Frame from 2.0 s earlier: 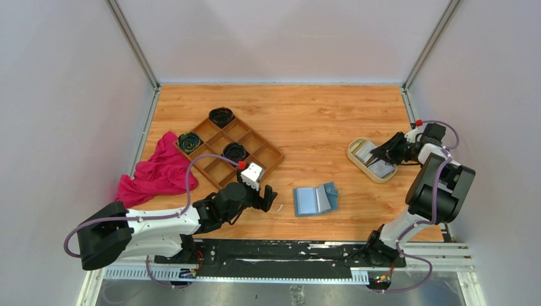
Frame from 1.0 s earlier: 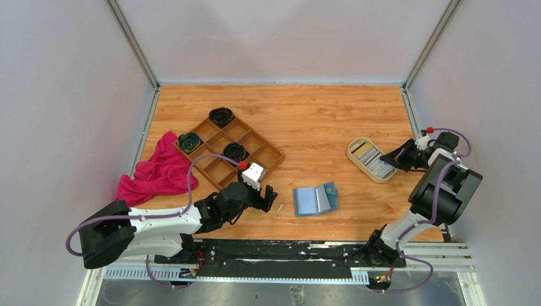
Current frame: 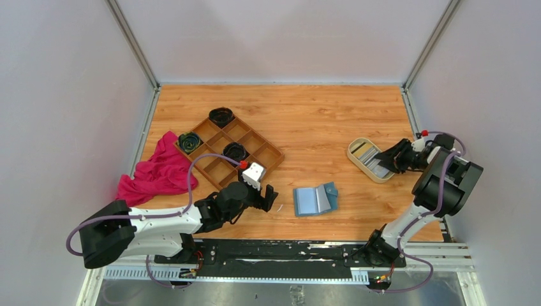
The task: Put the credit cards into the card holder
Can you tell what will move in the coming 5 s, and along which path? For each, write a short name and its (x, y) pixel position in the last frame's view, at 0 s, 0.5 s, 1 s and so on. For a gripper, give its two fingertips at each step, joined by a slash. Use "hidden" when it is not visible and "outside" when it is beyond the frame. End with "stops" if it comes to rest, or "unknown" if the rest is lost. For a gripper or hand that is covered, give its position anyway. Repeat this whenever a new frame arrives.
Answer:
robot's left gripper: (260, 181)/(278, 192) (260, 181)/(278, 192) (260, 181)/(278, 192) (260, 181)/(278, 192) (260, 181)/(278, 192) (261, 181)/(279, 192) (261, 181)/(279, 192) (261, 181)/(279, 192) (270, 175)/(289, 188) (321, 154)/(338, 161) (343, 144)/(357, 145)
robot's right gripper: (375, 156)/(378, 162) (371, 154)/(374, 160) (366, 150)/(370, 155) (368, 146)/(372, 151) (367, 148)/(371, 153) (362, 148)/(365, 153) (364, 147)/(366, 149) (365, 149)/(365, 149) (364, 149)/(364, 149) stops

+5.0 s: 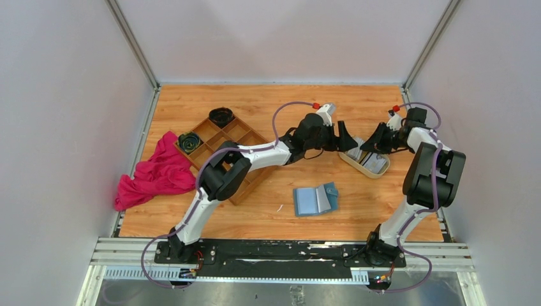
robot's left gripper: (343, 144)/(357, 145) (345, 144)/(357, 145) (345, 145)/(349, 146) (344, 145)/(345, 145) (343, 144)/(347, 144) (347, 139)/(357, 140) (343, 142)/(355, 144) (336, 140)/(348, 142) (338, 140)/(350, 143) stops
robot's right gripper: (360, 148)/(362, 149) (356, 147)/(357, 148) (355, 147)/(356, 148) (353, 147)/(355, 148) (353, 147)/(355, 148) (353, 147)/(354, 148) (352, 148)/(353, 148) (350, 149)/(355, 152) (349, 151)/(355, 153) (354, 152)/(356, 153) (360, 153)/(362, 155)

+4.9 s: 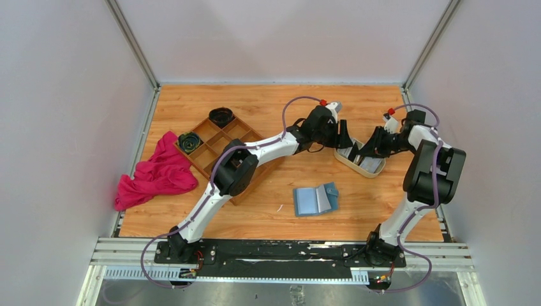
beige oval card tray: (359, 157) (359, 157) (358, 157) (339, 158) (332, 158) stops
robot's left gripper: (341, 143)/(352, 145) (342, 141)/(353, 142) (332, 143)/(343, 145) (314, 138)/(326, 140) (305, 153)/(318, 151) (310, 156)/(322, 152) (311, 154)/(321, 150) (312, 151)/(318, 150) (313, 155)/(322, 154) (316, 157)/(326, 156) (317, 158)/(324, 156)
robot's right gripper: (359, 153)/(361, 154) (361, 154)/(365, 156) (352, 156)/(354, 157) (331, 158)/(332, 158) (326, 159)/(328, 159) (323, 161)/(325, 161) (323, 161)/(326, 161) stops

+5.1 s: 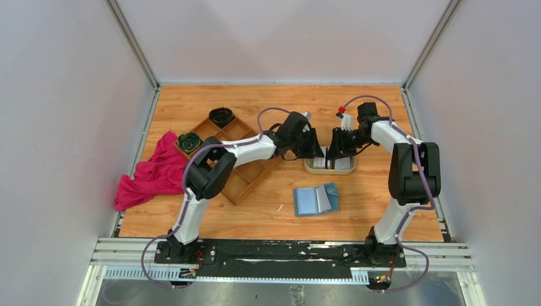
robot's left gripper: (317, 157)/(324, 156) (318, 156)/(319, 156) (318, 154)/(318, 154) (319, 150)/(322, 149) (327, 155)/(336, 153) (324, 155)/(335, 151) (323, 152)/(334, 147) (322, 151)/(333, 145) (322, 151)/(332, 145) (323, 152)/(330, 148) (325, 153)/(330, 152)
robot's right gripper: (326, 158)/(329, 158) (326, 158)/(330, 158) (326, 158)/(330, 158) (329, 158)/(330, 158) (332, 157)/(333, 157) (331, 157)/(331, 157) (330, 157)/(331, 158) (330, 158)/(331, 158) (330, 158)/(331, 158) (328, 158)/(330, 158) (338, 151)/(341, 150)

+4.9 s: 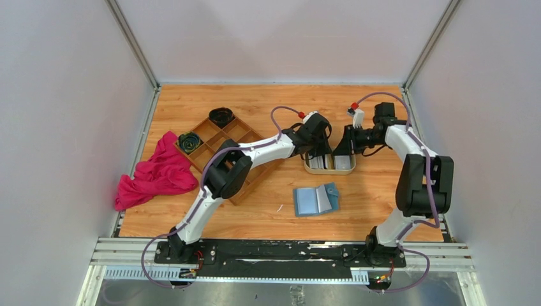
light grey credit card: hidden hidden hidden hidden (324, 158) (324, 158) (324, 158) (320, 163) (307, 176) (295, 190) (283, 202)
robot's left gripper: (325, 153)/(331, 152) (330, 151)/(330, 151) (328, 153)/(333, 153) (327, 154)/(333, 154) (328, 154)/(331, 154) (326, 156)/(329, 155) (326, 154)/(328, 153) (323, 153)/(323, 153) (318, 148)/(318, 148) (294, 167)/(294, 167) (279, 200)/(279, 200)
robot's right gripper: (334, 153)/(336, 153) (356, 149)/(360, 148) (352, 151)/(356, 151) (352, 151)/(355, 151) (351, 151)/(355, 151) (351, 151)/(355, 151) (351, 151)/(355, 151) (351, 151)/(355, 151) (353, 149)/(356, 148) (347, 147)/(358, 133) (324, 192)/(326, 174)

